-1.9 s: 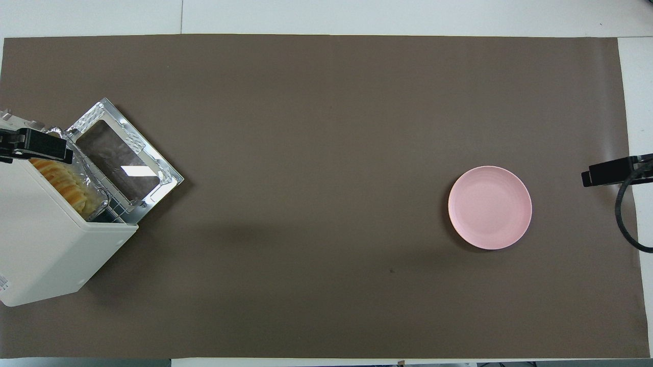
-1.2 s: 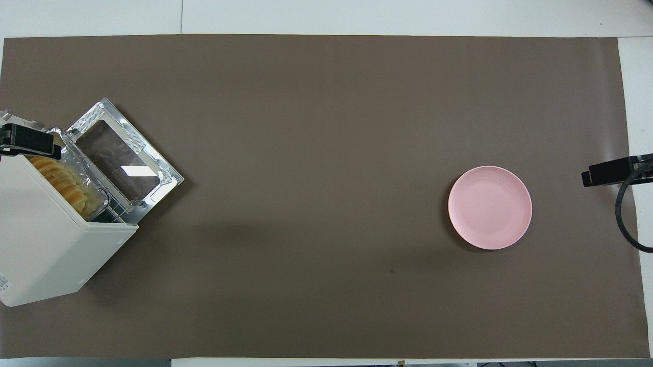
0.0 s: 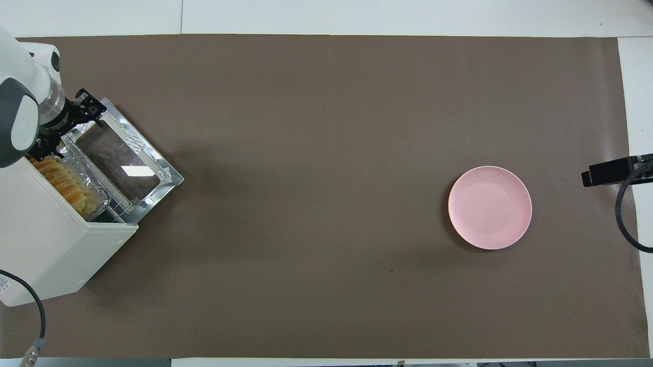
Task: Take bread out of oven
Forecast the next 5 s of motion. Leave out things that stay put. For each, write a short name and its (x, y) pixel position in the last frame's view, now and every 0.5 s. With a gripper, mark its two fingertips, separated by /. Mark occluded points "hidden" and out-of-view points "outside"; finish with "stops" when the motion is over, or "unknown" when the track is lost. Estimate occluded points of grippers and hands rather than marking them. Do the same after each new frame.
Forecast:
foil tray: (67, 177) (67, 177) (67, 177) (98, 168) (137, 156) (192, 157) (279, 162) (295, 163) (301, 173) stops
golden bread loaf: (62, 182) (62, 182) (62, 182) (94, 170) (136, 153) (190, 153) (275, 156) (290, 159) (296, 168) stops
robot's left gripper: (93, 120)/(55, 149) (109, 135)/(76, 162) (102, 151)/(82, 168) (92, 163)/(91, 164) (163, 127)/(163, 128) (257, 147)/(256, 147) (306, 169)/(306, 169) (321, 171)/(320, 170) (325, 178)/(325, 178) (342, 173)/(313, 170) (237, 106)/(192, 118)
robot's right gripper: (645, 173)/(587, 178) (645, 173)/(587, 178) (644, 174)/(587, 179) (644, 174)/(587, 179) (644, 174)/(587, 179) (644, 174)/(587, 179) (647, 179)/(590, 184) (648, 179)/(591, 184) (647, 179)/(591, 184) (647, 179)/(590, 184) (598, 175)/(542, 176)

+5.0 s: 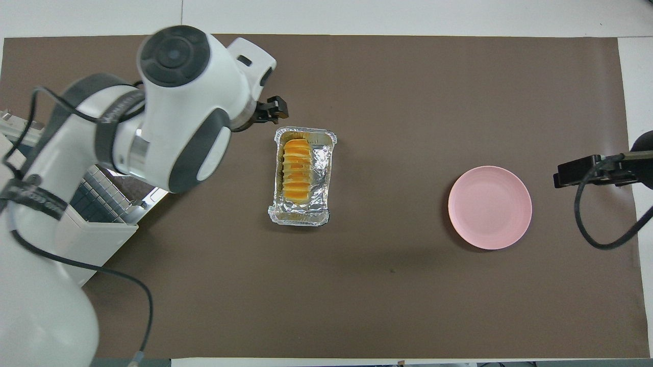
foil tray: (303, 176) (303, 176) (303, 176) (303, 176) (303, 176) (305, 176) (308, 175) (349, 158) (444, 122) (462, 121) (477, 120)
golden bread loaf: (297, 170) (297, 170) (297, 170) (297, 170) (297, 170) (299, 170) (302, 169) (342, 151) (435, 120) (450, 119) (462, 118)
robot's left gripper: (242, 107)/(197, 119) (84, 127)/(29, 141) (53, 166)/outside (59, 168)/(1, 177) stops
robot's right gripper: (601, 176)/(545, 177) (475, 156)/(426, 150) (394, 149)/(353, 138) (357, 156)/(319, 148) (355, 178)/(319, 174) (345, 176)/(329, 174) (336, 173)/(335, 173) (363, 150)/(362, 150) (471, 110)/(470, 110) (504, 104)/(503, 104) (506, 114)/(490, 117)

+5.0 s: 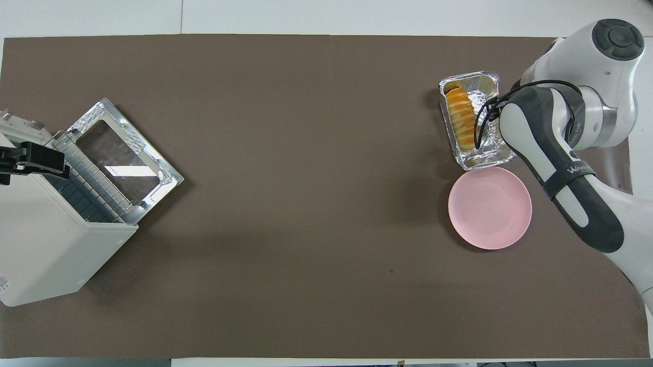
golden bread loaf: (462, 118) (461, 118) (461, 118) (461, 118) (461, 118) (468, 118) (480, 120) (489, 165) (486, 202) (483, 214) (482, 215)
robot's right gripper: (505, 114)/(491, 116) (520, 112)/(482, 121) (503, 112)/(467, 124) (489, 114)/(454, 126) (484, 119)/(455, 128) (473, 124)/(467, 125) (491, 127)/(487, 128) (497, 173)/(492, 174) (488, 215)/(484, 216) (490, 220)/(480, 222) (528, 208)/(487, 215)

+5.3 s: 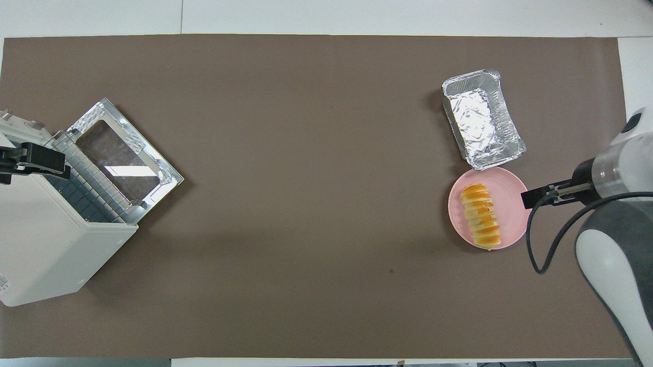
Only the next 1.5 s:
robot's right gripper: (575, 191)/(526, 200) (652, 187)/(594, 200) (649, 180)/(593, 191) outside/(599, 187)

